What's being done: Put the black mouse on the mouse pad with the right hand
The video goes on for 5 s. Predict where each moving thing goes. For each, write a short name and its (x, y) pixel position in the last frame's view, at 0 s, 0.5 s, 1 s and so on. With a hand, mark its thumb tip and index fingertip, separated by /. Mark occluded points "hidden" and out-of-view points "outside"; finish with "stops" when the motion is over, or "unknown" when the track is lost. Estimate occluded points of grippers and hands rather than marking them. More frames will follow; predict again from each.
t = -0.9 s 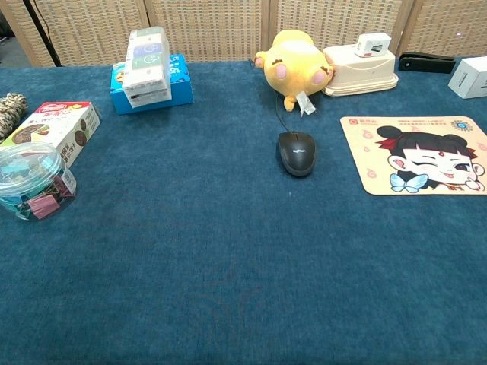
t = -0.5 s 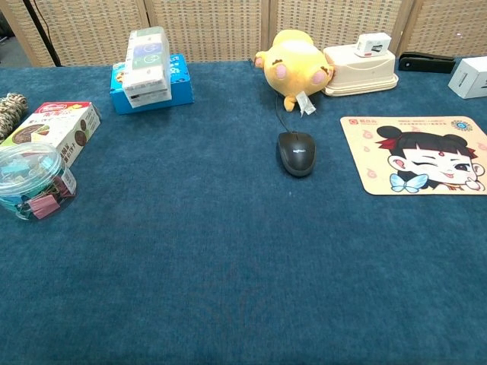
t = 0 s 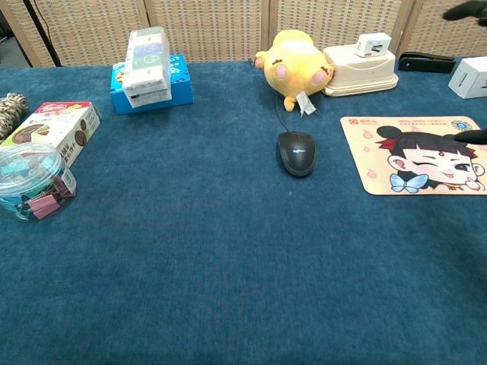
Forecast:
black wired mouse: (297, 153) (297, 153) (297, 153) (299, 152) (306, 146) (309, 143) (310, 138) (358, 96) (439, 117) (430, 143) (429, 151)
right robot hand: (454, 138)/(444, 16) (317, 160)/(298, 62) (269, 166)/(261, 83) (272, 160)/(275, 82) (291, 160)/(297, 91) (297, 162)/(303, 113) (297, 154)/(304, 118) (343, 113)/(354, 75) (427, 134)/(435, 97) (421, 159)/(426, 123) (422, 167)/(427, 133)

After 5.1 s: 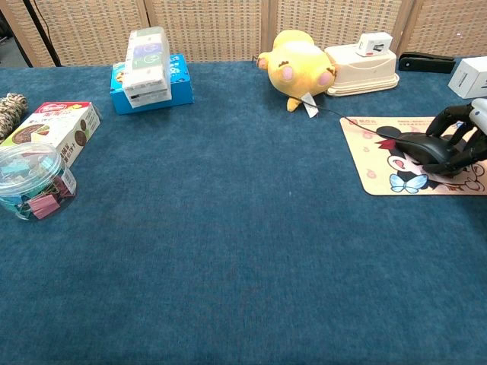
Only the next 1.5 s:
right robot hand: (422, 168)/(428, 135) (397, 174)/(412, 106) (415, 139)/(422, 41) outside

